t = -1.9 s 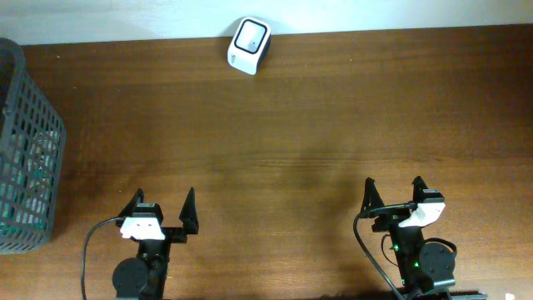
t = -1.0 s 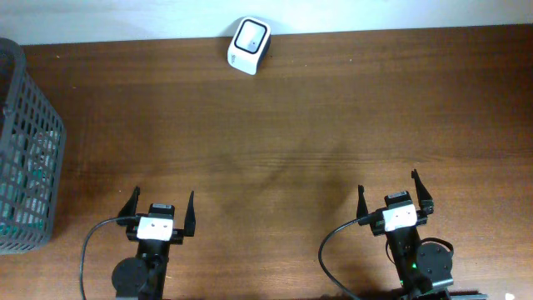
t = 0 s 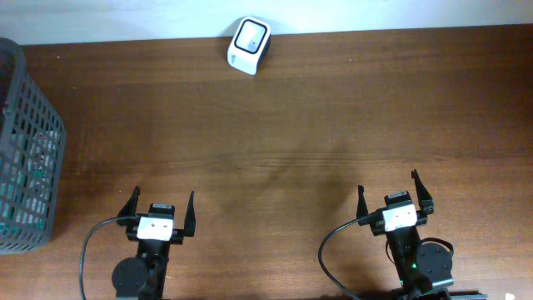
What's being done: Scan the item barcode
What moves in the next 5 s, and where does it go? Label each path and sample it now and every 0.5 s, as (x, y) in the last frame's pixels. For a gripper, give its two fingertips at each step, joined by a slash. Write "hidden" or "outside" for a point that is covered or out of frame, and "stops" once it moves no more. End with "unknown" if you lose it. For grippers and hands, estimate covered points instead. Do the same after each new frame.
robot's left gripper: (139, 188)/(186, 192) (139, 188)/(186, 192) (139, 188)/(186, 192) (136, 188)/(183, 191) (124, 178)/(175, 181) (124, 135)/(176, 144) (80, 105)/(133, 97) outside outside outside/(9, 186) outside/(17, 198)

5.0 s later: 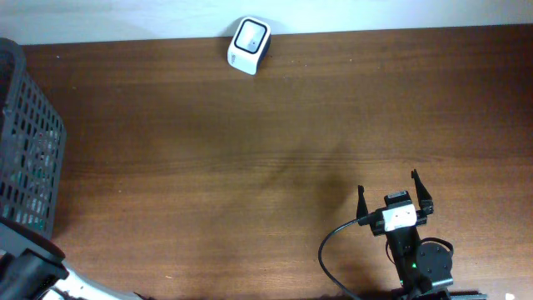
small teal wipes packet: hidden hidden hidden (175, 89) (227, 145) (248, 167) stops
robot's left gripper: outside/(17, 198) (12, 207)/(13, 206) outside (191, 119)/(191, 118) (228, 148)/(262, 145) (112, 83)/(150, 67) outside outside outside outside outside

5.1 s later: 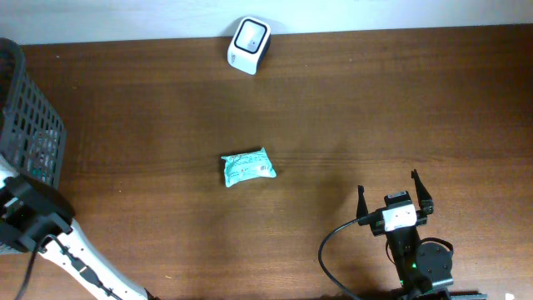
jar with green lid: hidden hidden (171, 88) (252, 114) (292, 136) stops
green and white 3M package: (22, 182) (22, 182) (22, 182) (22, 182) (22, 182) (22, 182) (22, 182) (22, 182) (22, 182) (22, 182) (16, 171)
robot's left gripper: outside outside/(7, 26) (174, 81)/(197, 80) (244, 101)/(264, 104) (280, 120)/(307, 128) (264, 84)/(305, 93) (20, 60)/(74, 39) outside (5, 173)/(36, 149) (27, 173)/(35, 166) (11, 154)/(11, 154)

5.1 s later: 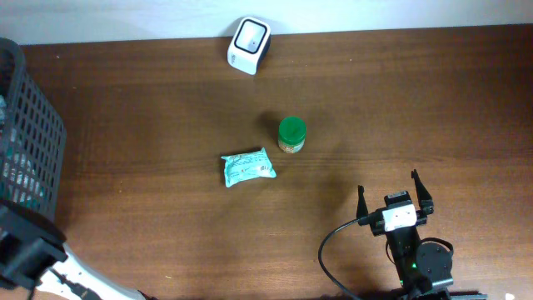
green and white 3M package: (13, 167) (15, 168) (17, 168) (17, 169) (21, 173) (23, 175) (22, 173) (12, 158) hidden (54, 95) (150, 143)
robot's left gripper: outside outside outside outside (5, 150)/(6, 150) (7, 163)/(24, 157) (27, 162)/(27, 162) outside outside (72, 44)/(72, 44) (189, 121)/(189, 121)

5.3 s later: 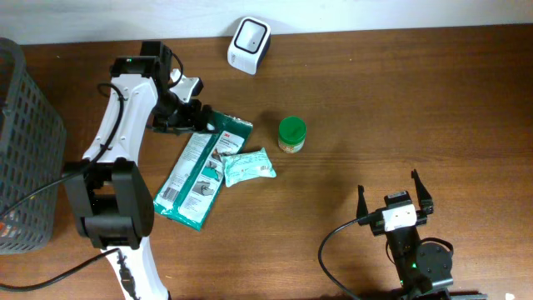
white tube with gold cap: hidden hidden hidden hidden hidden hidden hidden hidden (10, 100) (112, 112) (167, 130)
small orange and white pack: (6, 223) (6, 223) hidden (6, 223) hidden hidden hidden (19, 212) stops
robot's left gripper: (184, 132)/(213, 131) (103, 63)/(147, 58) outside outside outside outside/(8, 182) outside outside outside (119, 85)/(119, 85) (169, 124)/(169, 124)

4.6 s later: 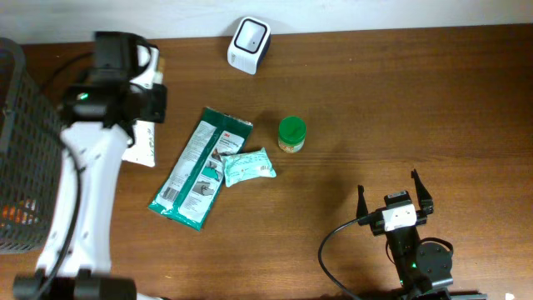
white tube with gold cap: (146, 117) (172, 133) (176, 142) stops
small orange and white pack: (19, 212) (19, 212) (19, 212) (19, 212) (19, 212) (19, 212) hidden hidden (113, 90) (234, 121) (265, 131)
robot's left gripper: (145, 101)/(145, 101) (172, 126)/(172, 126) (142, 101)/(184, 105) outside outside (15, 227)/(32, 204) (20, 217)/(20, 217) outside (117, 71)/(117, 71) (235, 112)/(237, 112) (222, 122)/(256, 123)

